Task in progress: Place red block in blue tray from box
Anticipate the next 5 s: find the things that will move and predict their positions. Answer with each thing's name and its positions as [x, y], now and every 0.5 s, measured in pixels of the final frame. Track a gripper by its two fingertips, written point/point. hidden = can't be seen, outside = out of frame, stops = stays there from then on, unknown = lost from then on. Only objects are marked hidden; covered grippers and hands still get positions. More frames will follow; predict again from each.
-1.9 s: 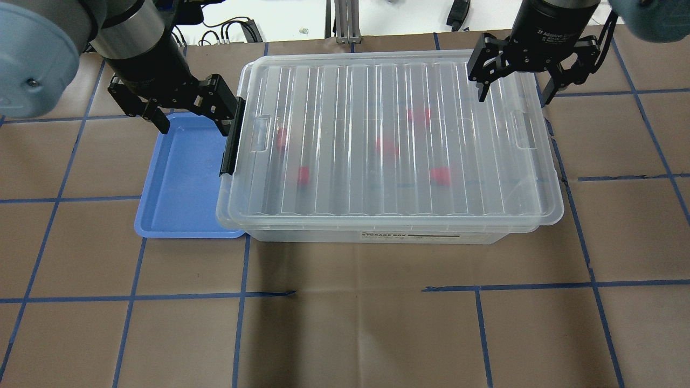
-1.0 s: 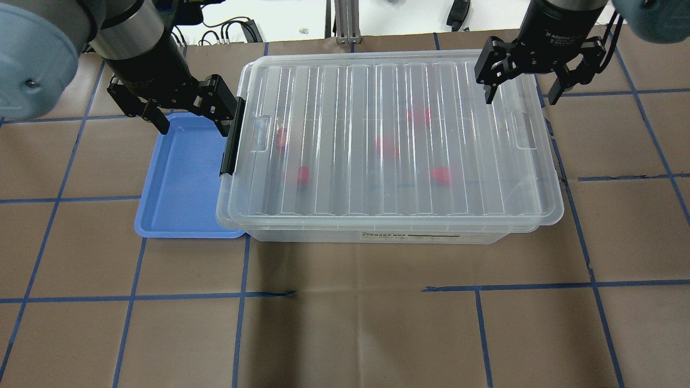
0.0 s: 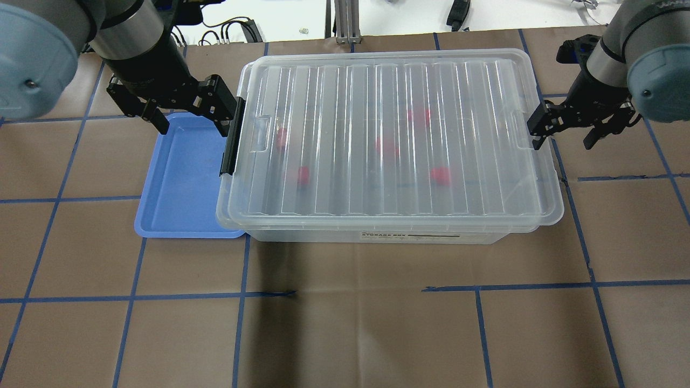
clear plastic box lid: [391, 135] [401, 136] [430, 136] [467, 137] [494, 138] stops
red block: [298, 176] [298, 176] [298, 176] [298, 176] [298, 176] [298, 176] [298, 176] [298, 176] [297, 171] [297, 162] [277, 139]
robot's left gripper: [170, 131]/[225, 132] [170, 131]/[225, 133] [179, 132]/[228, 142] [200, 127]/[233, 152] [247, 110]/[264, 145] [280, 118]/[284, 154] [288, 135]/[290, 168] [295, 150]/[297, 180] [299, 158]/[300, 184] [297, 162]/[298, 174] [279, 136]/[280, 149]
robot's right gripper: [537, 146]/[584, 146] [540, 152]/[587, 150] [573, 153]/[618, 149] [625, 160]/[671, 154] [658, 164]/outside [675, 130]/outside [601, 94]/[663, 96] [508, 95]/[569, 99] [486, 101]/[545, 105] stops

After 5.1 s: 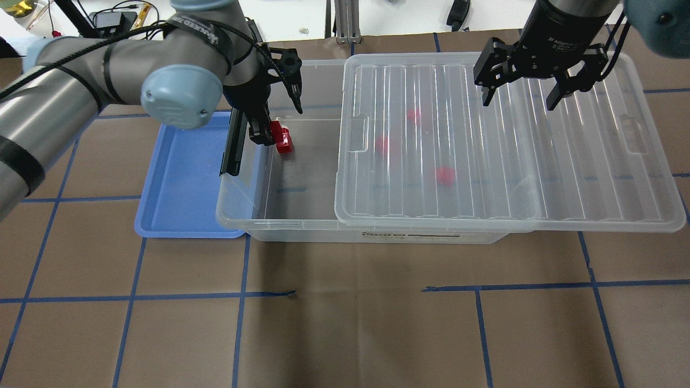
clear plastic box lid: [497, 138] [497, 138] [497, 138] [497, 138] [494, 138] [488, 138] [466, 138] [437, 137] [413, 137] [399, 137] [399, 137]
red block: [271, 133] [192, 130] [186, 148] [193, 169] [198, 177] [202, 182] stops
robot's left gripper: [266, 131]/[268, 144] [193, 128]/[194, 142] [186, 144]/[185, 157] [195, 165]/[193, 177] [198, 174]/[197, 186] [201, 172]/[198, 191] [191, 151]/[188, 181] [175, 132]/[176, 165] [181, 121]/[190, 156] [173, 125]/[212, 146] [168, 122]/[222, 122]
robot's right gripper: [487, 103]/[546, 107] [538, 96]/[597, 98] [654, 111]/outside outside [673, 163]/outside [653, 165]/outside [629, 168]/[673, 174] [601, 167]/[644, 173] [573, 163]/[616, 168] [563, 159]/[606, 163] [569, 123]/[619, 123]

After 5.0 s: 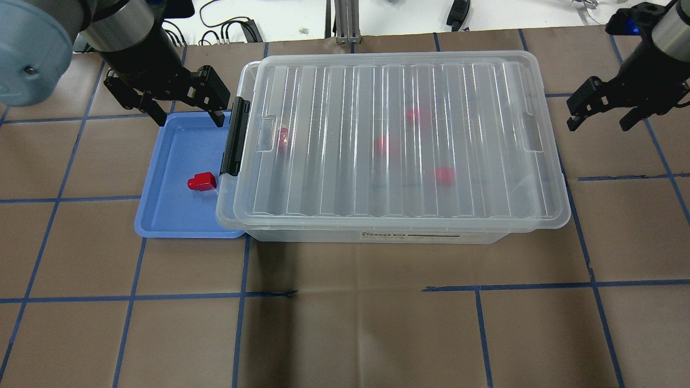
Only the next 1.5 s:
robot's right gripper: [570, 127]/[619, 128] [535, 91]/[593, 90] [491, 93]/[550, 92] [486, 98]/[544, 94]

